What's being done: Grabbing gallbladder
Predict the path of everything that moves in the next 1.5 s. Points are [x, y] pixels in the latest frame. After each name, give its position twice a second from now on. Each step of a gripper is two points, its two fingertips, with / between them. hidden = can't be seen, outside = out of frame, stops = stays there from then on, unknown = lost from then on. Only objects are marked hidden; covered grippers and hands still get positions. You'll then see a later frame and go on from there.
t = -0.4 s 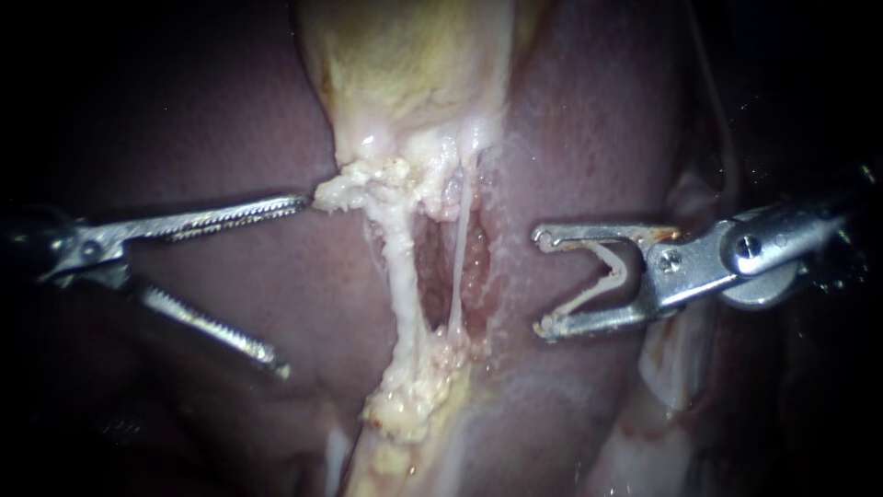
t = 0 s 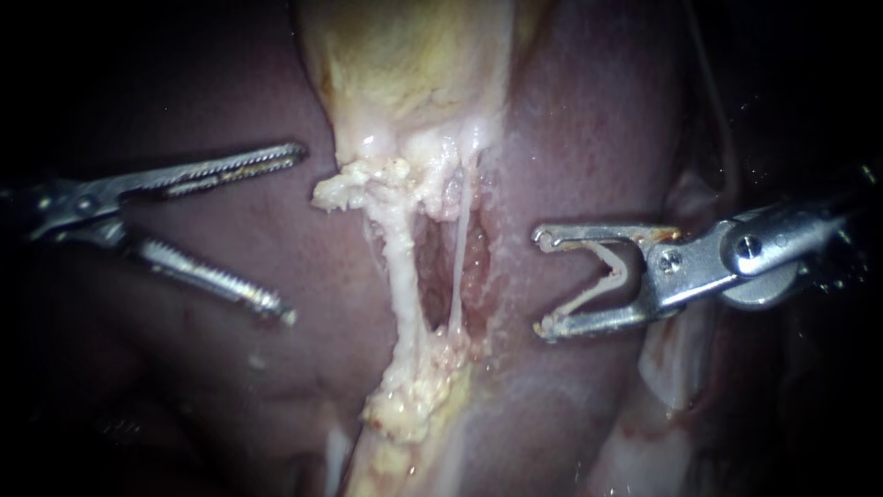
yellowish gallbladder: [411, 83] [418, 80] [412, 78] [395, 76]
left gripper: [304, 150]/[292, 318] [375, 135]/[379, 226] [352, 151]/[355, 171] [292, 120]/[294, 138]

